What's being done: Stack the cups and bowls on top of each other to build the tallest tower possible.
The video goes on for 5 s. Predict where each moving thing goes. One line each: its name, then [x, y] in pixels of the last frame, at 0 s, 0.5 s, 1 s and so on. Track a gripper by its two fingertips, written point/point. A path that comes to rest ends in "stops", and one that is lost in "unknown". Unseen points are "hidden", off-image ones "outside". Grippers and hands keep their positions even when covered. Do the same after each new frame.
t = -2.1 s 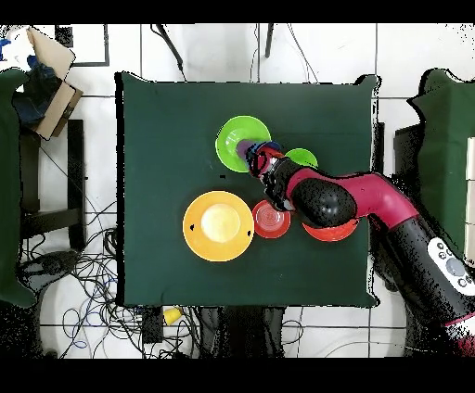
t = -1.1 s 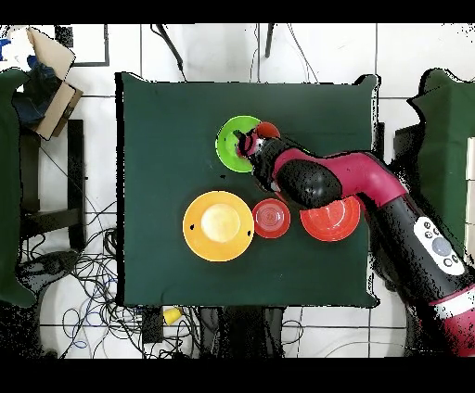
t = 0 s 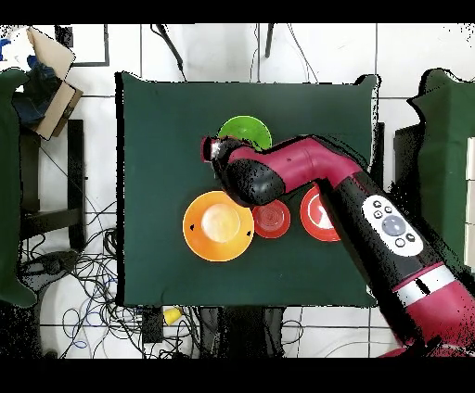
red cup: [230, 145] [224, 146] [219, 152] [218, 153] [217, 154] [215, 154] [215, 153] [215, 154] [216, 157] [218, 160] [232, 164]
blue cup: [233, 150] [229, 151] [225, 154] [225, 154] [225, 154] [224, 154] [224, 154] [224, 154] [225, 154] [225, 155] [230, 160]
gripper: [208, 134]/[223, 135] [217, 138]/[233, 137] [235, 137]/[251, 137] [243, 143]/[258, 144] [232, 144]/[248, 145] [230, 142]/[246, 144] [224, 147]/[240, 148] [220, 157]/[236, 158] [223, 165]/[238, 166] [227, 163]/[243, 165] [240, 158]/[256, 161]

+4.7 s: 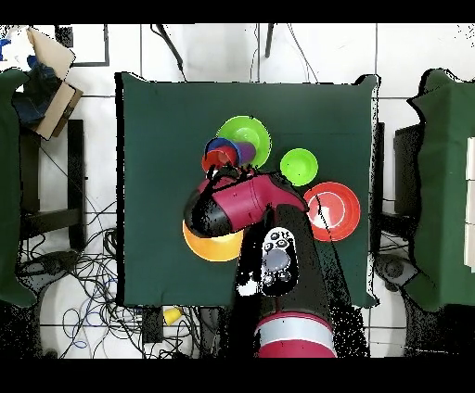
red cup: [220, 161] [240, 165] [247, 171] [251, 170] [257, 156] [252, 148] [240, 144] [223, 143] [216, 145] [213, 148] [212, 153]
blue cup: [226, 155] [233, 163] [240, 167] [242, 167] [246, 157] [243, 151] [238, 148] [229, 148] [227, 151] stops
gripper: [232, 161]/[247, 163] [248, 159]/[263, 162] [255, 163]/[270, 167] [255, 161]/[270, 164] [259, 147]/[274, 152] [254, 137]/[269, 142] [238, 135]/[253, 140] [224, 135]/[240, 140] [227, 132]/[242, 137] [231, 130]/[247, 135] [231, 130]/[247, 135]

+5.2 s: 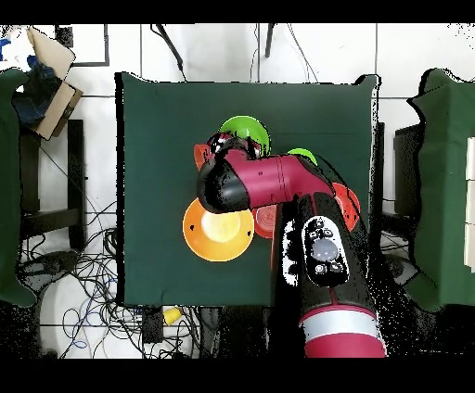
gripper: [231, 131]/[247, 135] [231, 133]/[246, 137] [231, 136]/[246, 141] [232, 142]/[247, 148] [227, 138]/[242, 144] [195, 141]/[212, 146] [181, 150]/[197, 154] [197, 156]/[212, 159] [219, 157]/[233, 160] [223, 154]/[237, 158] [217, 156]/[231, 161]

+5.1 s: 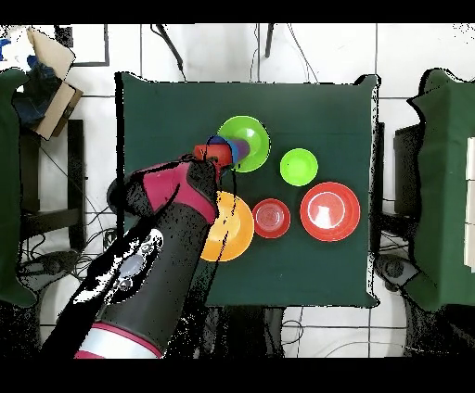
red cup: [212, 156] [212, 156] [212, 156] [212, 156] [212, 156] [214, 157] [215, 157] [215, 157] [216, 159] [216, 156] [218, 145]
gripper: [217, 157]/[231, 162] [211, 166]/[224, 172] [206, 165]/[219, 171] [199, 163]/[212, 169] [197, 160]/[209, 166] [202, 158]/[214, 164] [211, 157]/[222, 164] [211, 158]/[223, 165] [212, 160]/[223, 167] [213, 155]/[224, 162] [225, 141]/[237, 148]

